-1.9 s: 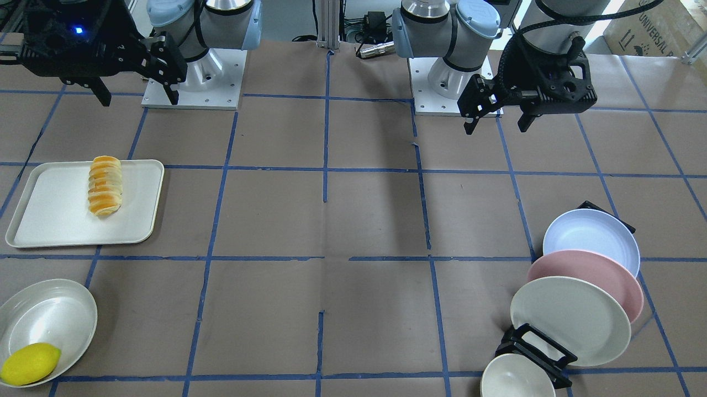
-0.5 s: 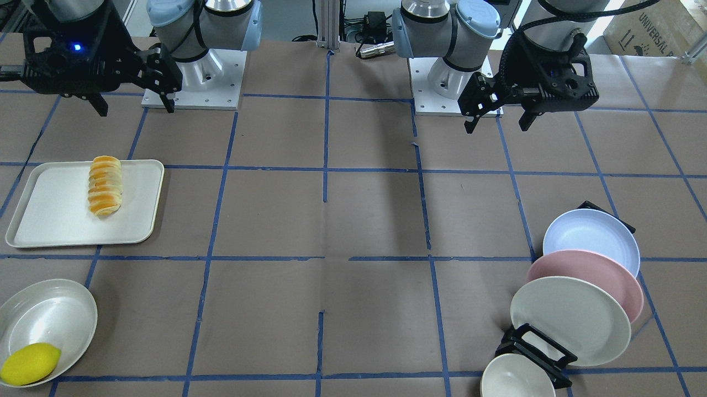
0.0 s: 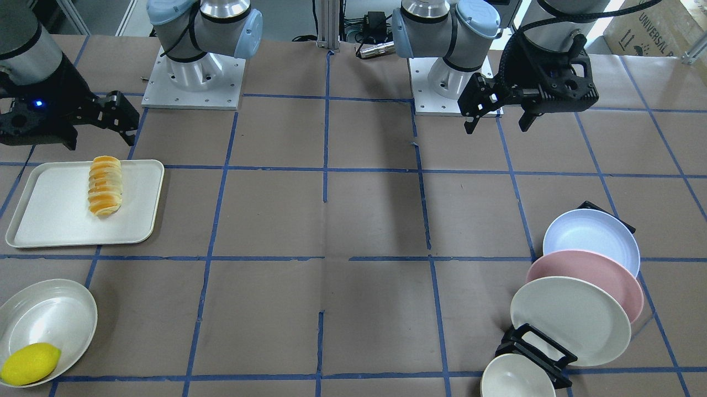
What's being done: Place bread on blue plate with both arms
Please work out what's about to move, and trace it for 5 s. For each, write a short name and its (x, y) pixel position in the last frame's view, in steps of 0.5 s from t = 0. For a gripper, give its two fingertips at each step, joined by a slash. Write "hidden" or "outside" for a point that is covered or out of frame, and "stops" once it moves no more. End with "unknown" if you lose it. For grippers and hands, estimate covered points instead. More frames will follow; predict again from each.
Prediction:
golden bread roll: (105, 185) (105, 185) (105, 185) (105, 185) (105, 185) (105, 185) (106, 184) (101, 177) (90, 161) (79, 145) (75, 131)
robot's left gripper: (519, 128)/(470, 130) (519, 129)/(470, 131) (519, 129)/(470, 131) (523, 127)/(473, 129) (525, 126)/(475, 129) (530, 127)/(480, 129) (539, 128)/(489, 130) (539, 128)/(489, 131) (538, 128)/(488, 130) (541, 127)/(492, 129) (588, 135)/(541, 138)
robot's right gripper: (128, 142)/(72, 145) (104, 176)/(61, 182) (117, 177)/(80, 187) (116, 179)/(81, 190) (112, 190)/(79, 199) (119, 187)/(86, 195) (118, 186)/(89, 193) (110, 186)/(103, 188) (99, 169)/(92, 170) (82, 152)/(76, 153) (73, 137)/(67, 138)

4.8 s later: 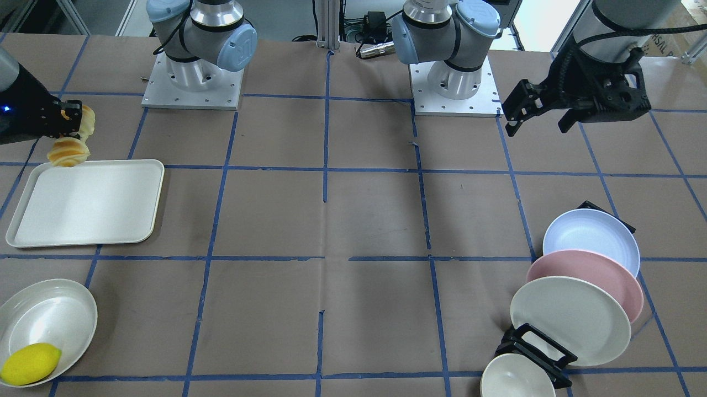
golden bread roll: (72, 136) (79, 125) (88, 115) (122, 105) (146, 99) (162, 95) (161, 94) (161, 93) (162, 92) (165, 92) (171, 91)
blue plate: (591, 246) (591, 246) (591, 246) (591, 246) (591, 246) (591, 246) (591, 246) (591, 246) (594, 246) (598, 245) (599, 233)
robot's left gripper: (560, 129)/(512, 132) (620, 147)/(576, 149) (662, 173)/(621, 170) (690, 196)/(651, 190) (685, 210)/(650, 203) (688, 224)/(654, 216) (668, 258)/(641, 248) (646, 266)/(624, 257) (631, 266)/(619, 261) (630, 263)/(629, 263) (644, 249)/(643, 249)
robot's right gripper: (74, 141)/(68, 142) (73, 131)/(67, 132) (91, 119)/(85, 119) (126, 109)/(119, 110) (158, 101)/(151, 102) (167, 99)/(160, 101) (166, 98)/(159, 100) (165, 99)/(158, 100) (165, 98)/(158, 99) (165, 99)/(158, 100) (186, 95)/(180, 95)

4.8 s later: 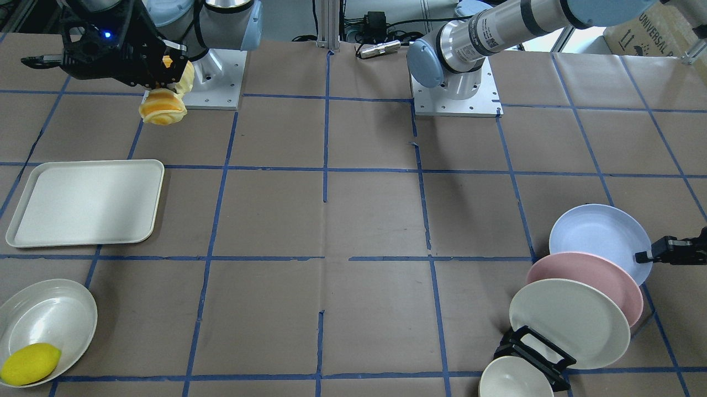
golden bread roll: (167, 92) (177, 90) (187, 89) (193, 89) (193, 89) (194, 91) (195, 94) (212, 111) (244, 150) (280, 198) (315, 247)
blue plate: (601, 245) (596, 216) (591, 188) (539, 185) (445, 204) (384, 224) (343, 244) (331, 255) stops
robot's left gripper: (638, 259)/(637, 258) (654, 230)/(653, 229) (655, 193)/(653, 192) (593, 180)/(591, 179) (493, 206)/(490, 205) (406, 253)/(404, 252) (371, 265)/(368, 264) (374, 265)/(364, 259) (445, 254)/(407, 241) (529, 199)/(481, 192) (540, 163)/(484, 155)
robot's right gripper: (172, 97)/(166, 97) (195, 94)/(189, 94) (195, 94)/(189, 94) (195, 94)/(189, 94) (197, 95)/(191, 95) (197, 95)/(190, 96) (200, 100)/(193, 100) (207, 109)/(201, 109) (268, 172)/(262, 173) (307, 237)/(302, 238) (326, 253)/(321, 254)

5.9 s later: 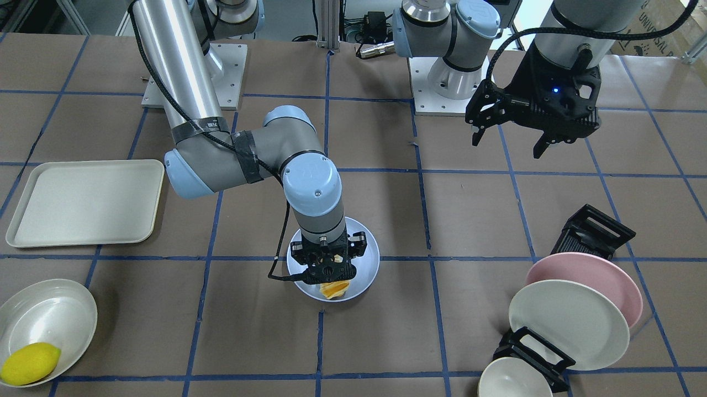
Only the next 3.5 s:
robot's right gripper: (344, 261)/(320, 264) (349, 250)/(305, 256) (266, 221)/(209, 218) (219, 151)/(161, 144) (215, 116)/(158, 117) (200, 104)/(143, 105) (190, 99)/(137, 96) (191, 94)/(137, 91)

